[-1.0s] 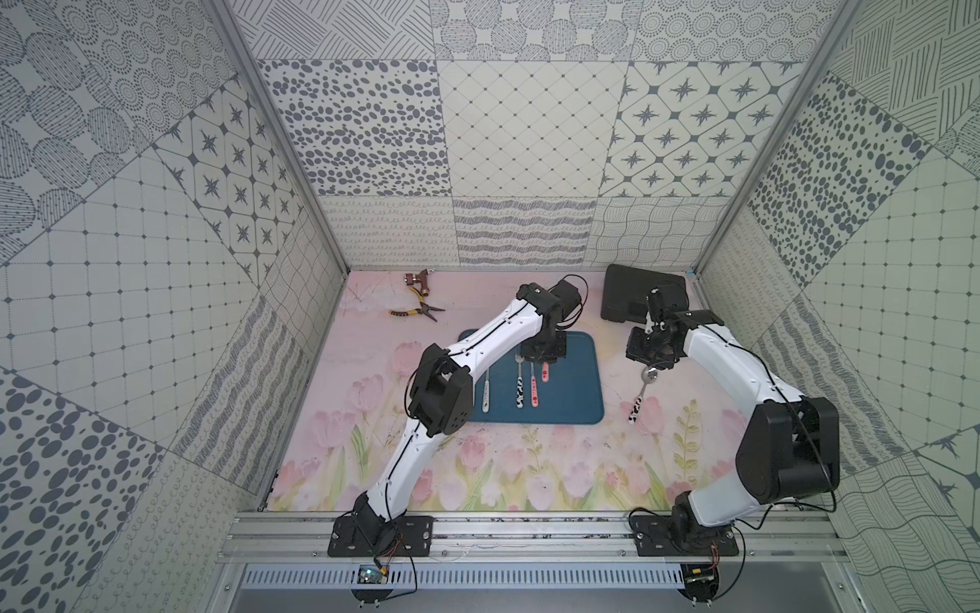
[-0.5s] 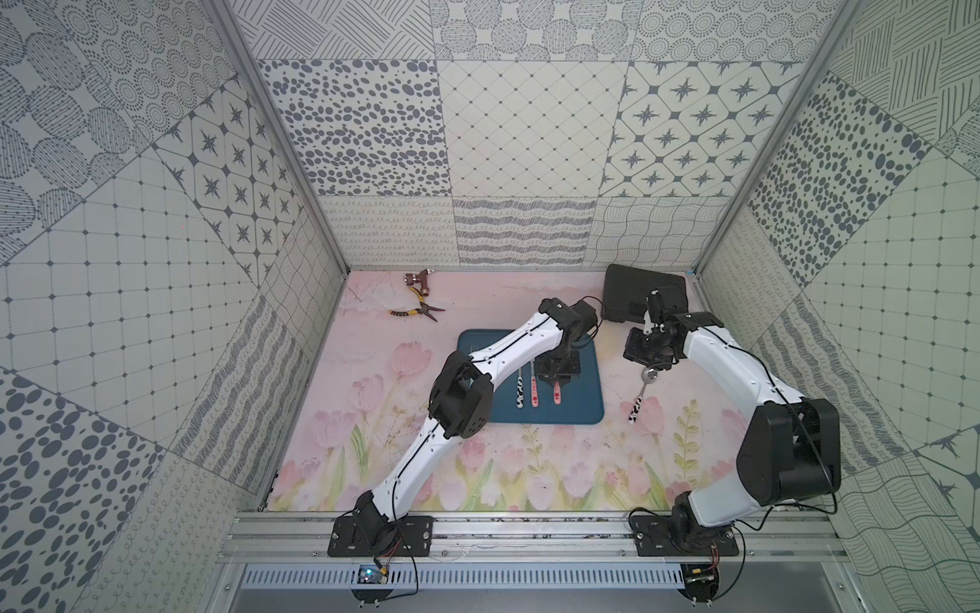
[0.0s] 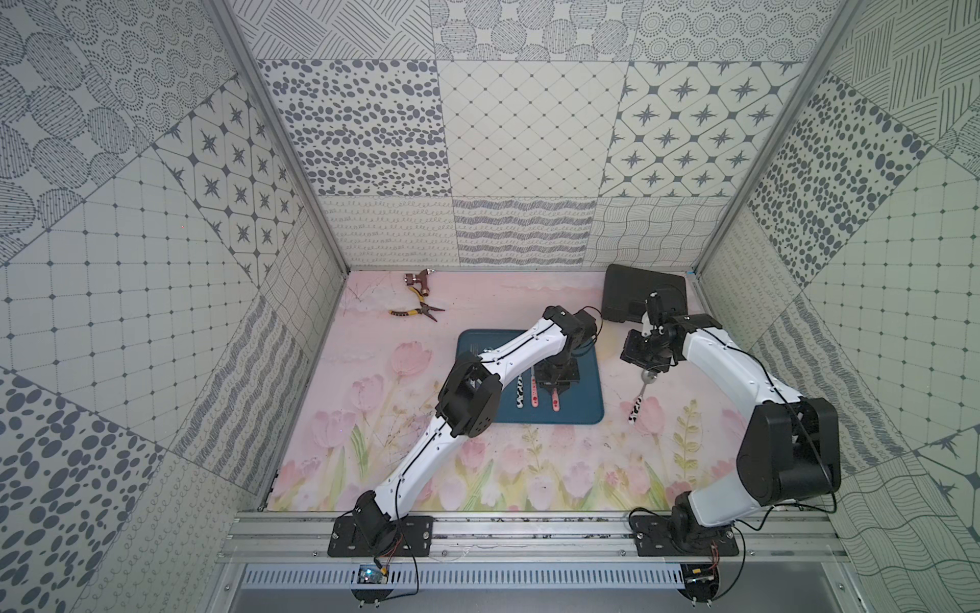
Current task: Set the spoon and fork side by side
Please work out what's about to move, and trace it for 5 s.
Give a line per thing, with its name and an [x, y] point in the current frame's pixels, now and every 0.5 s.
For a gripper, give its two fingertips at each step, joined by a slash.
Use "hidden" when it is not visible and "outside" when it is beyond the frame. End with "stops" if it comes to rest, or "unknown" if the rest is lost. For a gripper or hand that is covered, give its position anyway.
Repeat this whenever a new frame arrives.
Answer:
spoon with black-and-white handle: [642, 394] [642, 394] [642, 394] [642, 394] [642, 394] [642, 394] [639, 389] [608, 368] [577, 364] [570, 370] [570, 374]
left gripper: [551, 389]/[559, 389] [553, 389]/[560, 389] [550, 389]/[563, 389] [531, 361]/[545, 361] [445, 364]/[457, 361] [432, 363]/[444, 360] stops
right gripper: [637, 366]/[651, 371] [636, 366]/[649, 371] [635, 366]/[649, 371] [637, 378]/[651, 383] [633, 396]/[647, 401] [631, 404]/[645, 408] [631, 402]/[640, 406] [603, 383]/[611, 385] [576, 379]/[583, 381] [569, 385]/[576, 387] [568, 389]/[576, 390]

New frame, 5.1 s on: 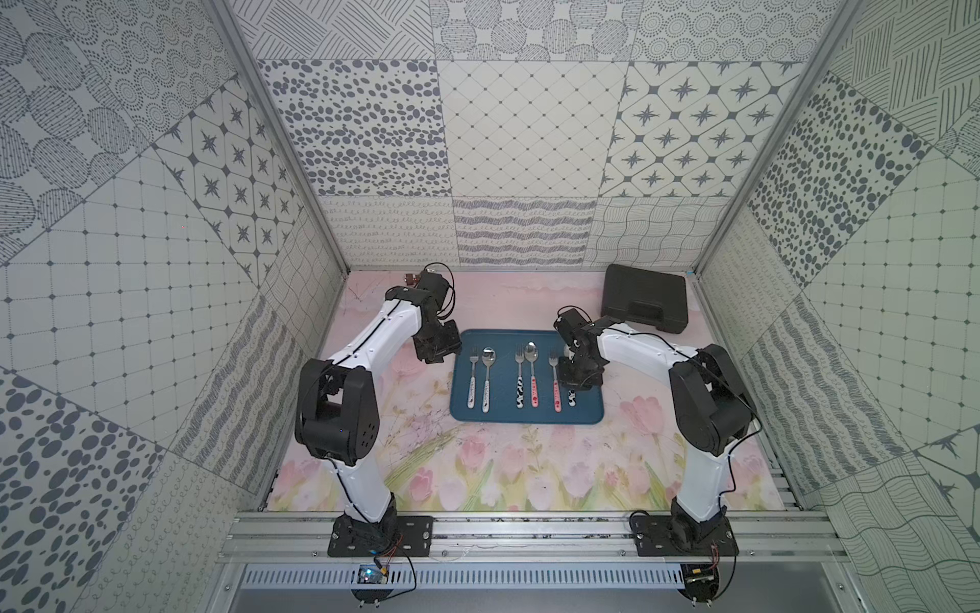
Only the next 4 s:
left gripper: [432, 362]/[444, 359] [432, 362]/[444, 359] [432, 363]/[444, 360] [432, 360]/[444, 357] [432, 343]/[444, 339] [400, 339]/[411, 334] [384, 369]/[393, 363] [408, 397]/[414, 390] [425, 385]/[429, 377]
right gripper: [568, 389]/[576, 391] [566, 391]/[575, 392] [563, 392]/[576, 393] [570, 384]/[585, 386] [603, 351]/[617, 356] [639, 342]/[652, 346] [647, 358]/[658, 363] [643, 375]/[650, 382] [631, 371]/[637, 378]

